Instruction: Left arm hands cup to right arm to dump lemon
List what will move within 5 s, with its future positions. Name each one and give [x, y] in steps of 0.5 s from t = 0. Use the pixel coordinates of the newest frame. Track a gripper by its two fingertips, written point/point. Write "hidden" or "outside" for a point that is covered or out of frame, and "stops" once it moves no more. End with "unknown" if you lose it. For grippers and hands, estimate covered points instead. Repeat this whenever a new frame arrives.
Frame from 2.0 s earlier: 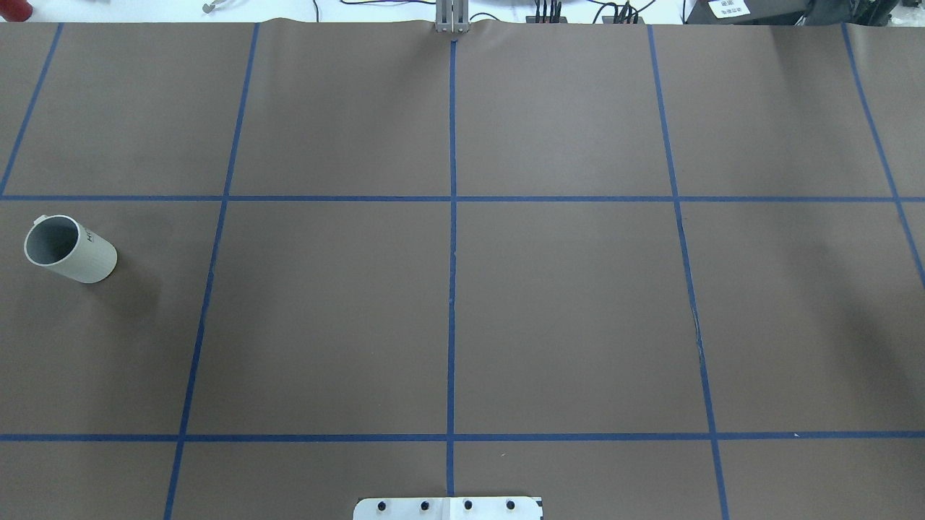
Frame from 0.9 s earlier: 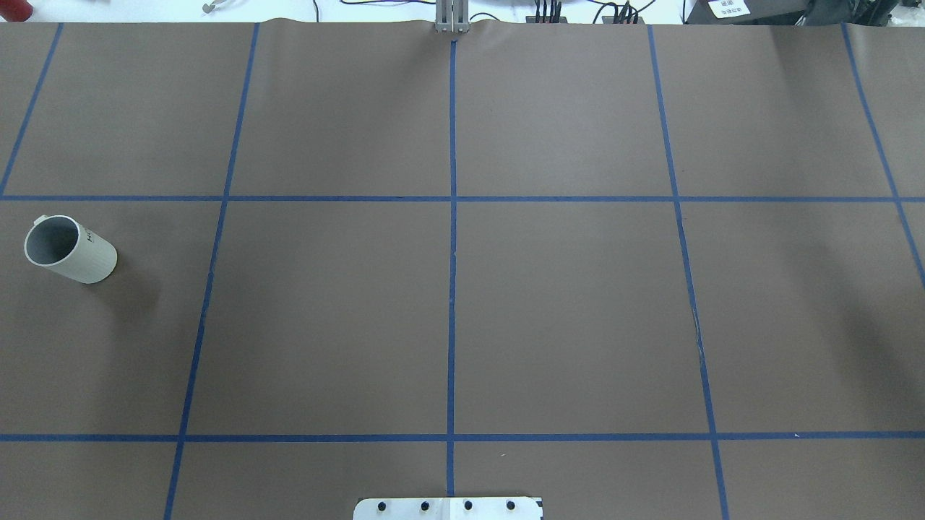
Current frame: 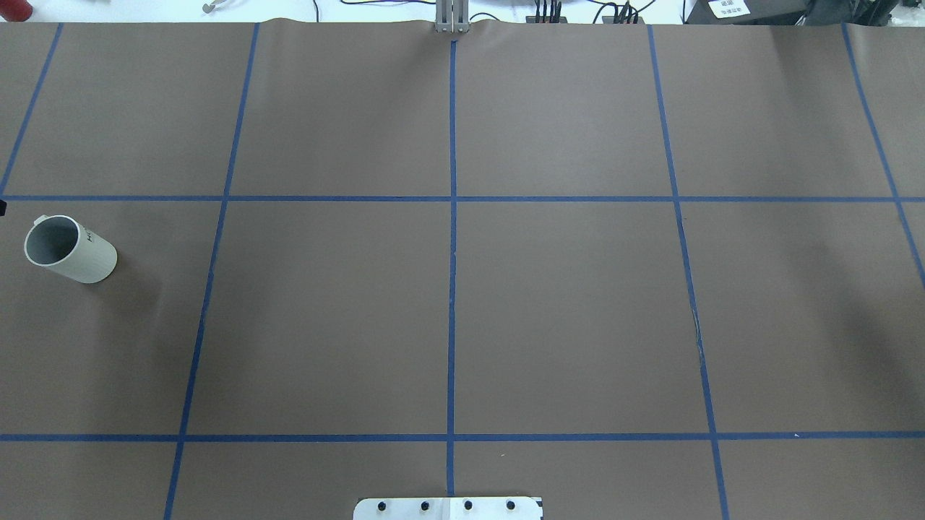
white mug: [71, 248] [71, 248] [71, 248] [72, 248] [82, 243] [124, 206] [206, 183] [310, 151] [414, 119] [460, 103] [474, 95]
robot's left gripper: outside/[5, 211] outside/[36, 231] outside/[51, 237] [29, 244]/[59, 245] [53, 237]/[55, 237] [99, 193]/[102, 193] [249, 172]/[251, 171] [368, 136]/[371, 135] [416, 115]/[418, 114] [430, 106]/[432, 105] [446, 101]/[449, 100]
robot's right gripper: outside [921, 203]/outside [915, 207]/outside [911, 209]/outside [903, 210]/outside [868, 200]/[917, 192] [795, 161]/[841, 146] [671, 150]/[721, 133] [578, 161]/[629, 139] [507, 204]/[561, 179] [470, 232]/[526, 206]

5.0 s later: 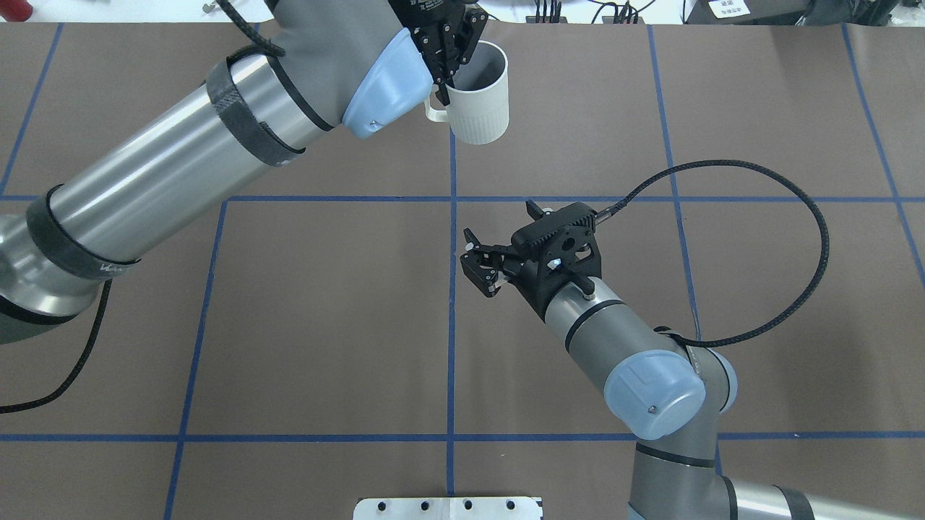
white mug: [476, 94] [477, 111] [474, 152] [471, 175] [474, 186] [477, 192] [482, 205] [485, 210] [487, 213] [491, 216] [493, 217]
robot's left gripper: [447, 101]/[449, 100] [444, 112]/[447, 111] [440, 148]/[443, 148] [438, 168]/[441, 168] [439, 178]/[442, 178] [442, 185]/[444, 185] [447, 200]/[450, 200] [449, 202]/[451, 201] [450, 206]/[453, 206] [454, 211]/[457, 211] [457, 216]/[460, 216]
robot's right gripper: [469, 232]/[526, 206] [468, 235]/[524, 209] [458, 233]/[516, 207] stops

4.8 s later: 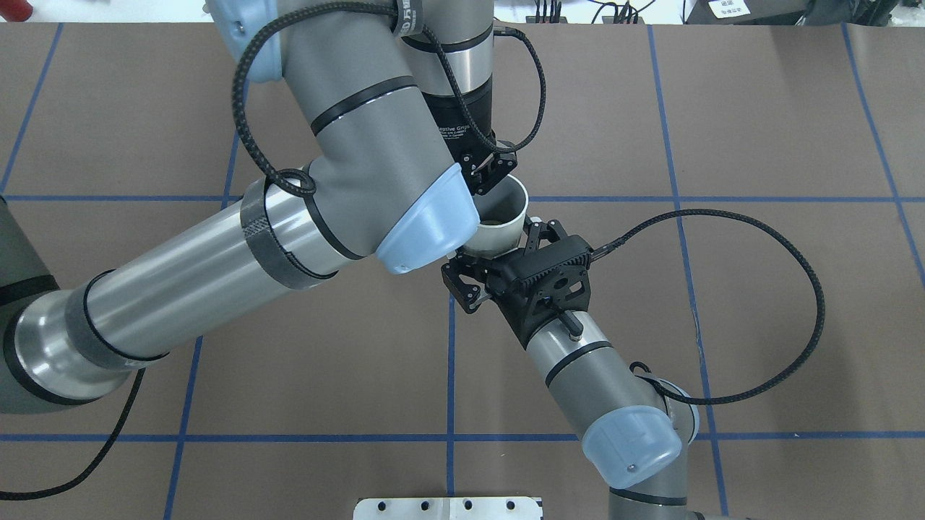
white mug: [493, 217] [494, 218] [493, 216] [523, 205] [597, 169] [691, 122] [783, 79] [856, 90] [910, 157] hidden hidden
yellow lemon: [491, 225] [493, 228] [494, 229] [521, 220] hidden hidden hidden hidden hidden hidden hidden
robot's left gripper: [456, 215]/[459, 215] [458, 216]/[460, 216] [443, 199]/[479, 197] [389, 131]/[472, 120] [372, 116]/[454, 104] [365, 124]/[446, 113] [365, 128]/[445, 117] [365, 129]/[445, 118] [367, 133]/[447, 122] [374, 140]/[453, 129] [381, 145]/[460, 132]
robot's right gripper: [451, 235]/[513, 211] [455, 233]/[509, 211] [456, 234]/[510, 212] [468, 229]/[522, 209] [553, 177]/[610, 167] [648, 116]/[701, 111] [735, 94]/[785, 92] [806, 100]/[851, 107] [891, 152]/[924, 165] outside outside

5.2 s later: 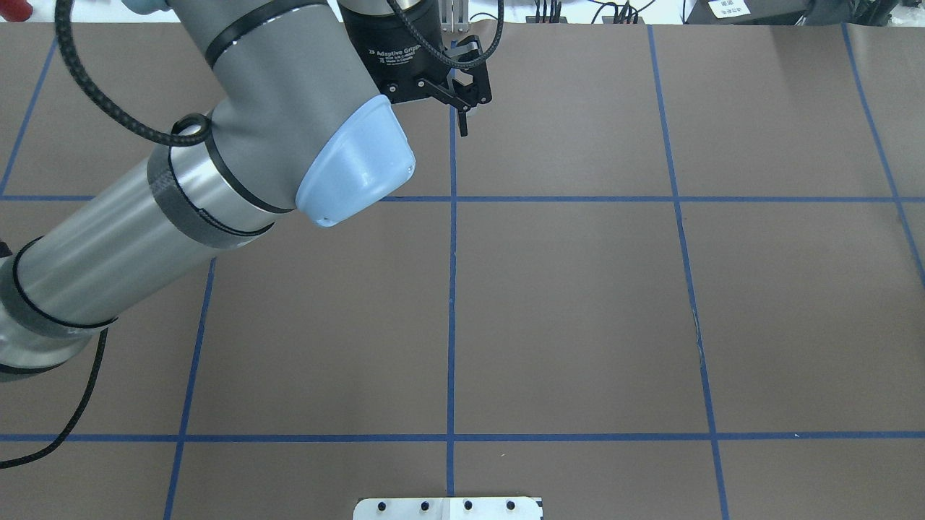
robot's left gripper: [382, 145]/[461, 133] [382, 144]/[461, 131] [385, 143]/[465, 130] [387, 142]/[467, 129] [382, 134]/[462, 122] [384, 131]/[465, 119] [384, 128]/[465, 117] [382, 125]/[463, 114] [380, 121]/[460, 110] [375, 117]/[455, 105] [371, 98]/[450, 85]
robot's right gripper: outside outside outside outside outside outside outside outside outside outside [810, 50]/[826, 80]

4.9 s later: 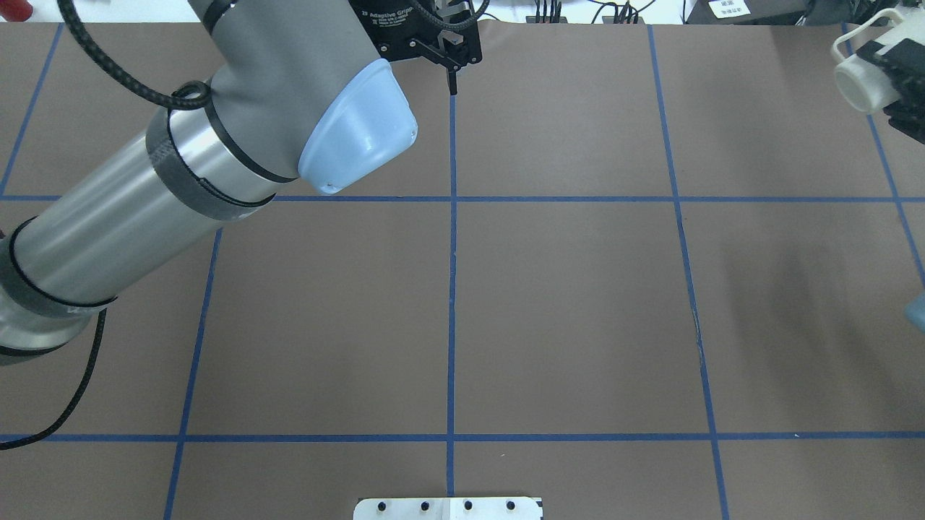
white mug: [885, 66] [725, 75] [603, 116] [516, 151] [490, 174] [492, 181] [493, 187] [492, 189] stops
robot's left gripper: [371, 102]/[449, 90] [387, 89]/[459, 74] [393, 102]/[470, 82] [400, 112]/[476, 91] [404, 132]/[477, 113] [419, 164]/[488, 148] [432, 188]/[491, 176] [441, 194]/[488, 184] [446, 195]/[480, 188] [450, 195]/[475, 190] [448, 199]/[473, 194]
robot's right gripper: [848, 49]/[856, 84] [671, 81]/[709, 93] [537, 131]/[587, 133] [472, 164]/[527, 160] [457, 186]/[513, 181] [457, 193]/[514, 189] stops

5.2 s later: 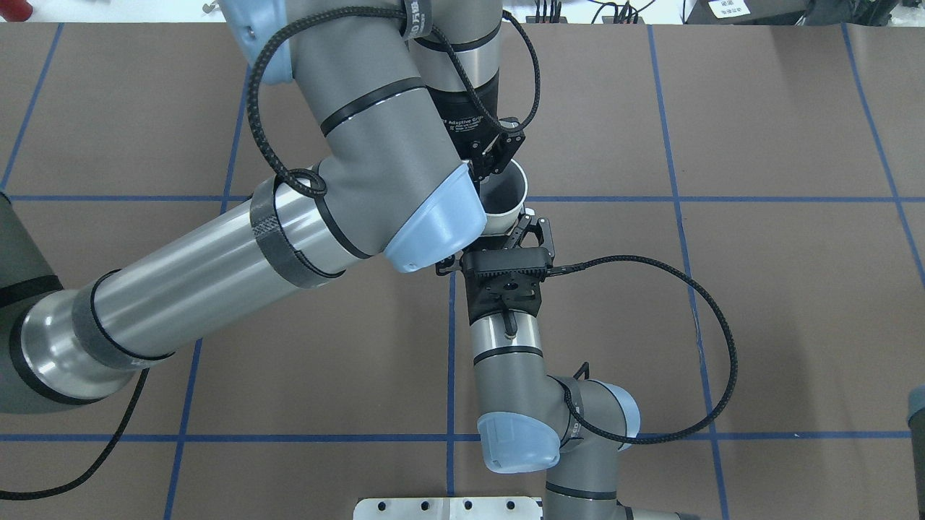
white mug: [493, 195] [493, 198] [494, 199] [494, 196] [478, 170] [461, 144] [359, 147] [204, 171] [129, 195] [94, 225] [67, 248]
robot's left gripper: [449, 200]/[474, 195] [456, 201]/[472, 198] [462, 201]/[465, 200] [465, 200]/[467, 199] [465, 174]/[467, 173] [423, 130]/[426, 130] [285, 147]/[288, 147] [166, 163]/[169, 163] [74, 191]/[76, 191] [35, 229]/[37, 229] [31, 239]/[33, 240]
robot's right gripper: [457, 199]/[514, 196] [456, 201]/[514, 198] [455, 202]/[516, 198] [458, 211]/[522, 206] [464, 227]/[525, 220] [482, 214]/[541, 204] [511, 179]/[568, 169] [583, 139]/[636, 129] [672, 102]/[723, 98] [747, 102]/[798, 96] [770, 115]/[824, 102]

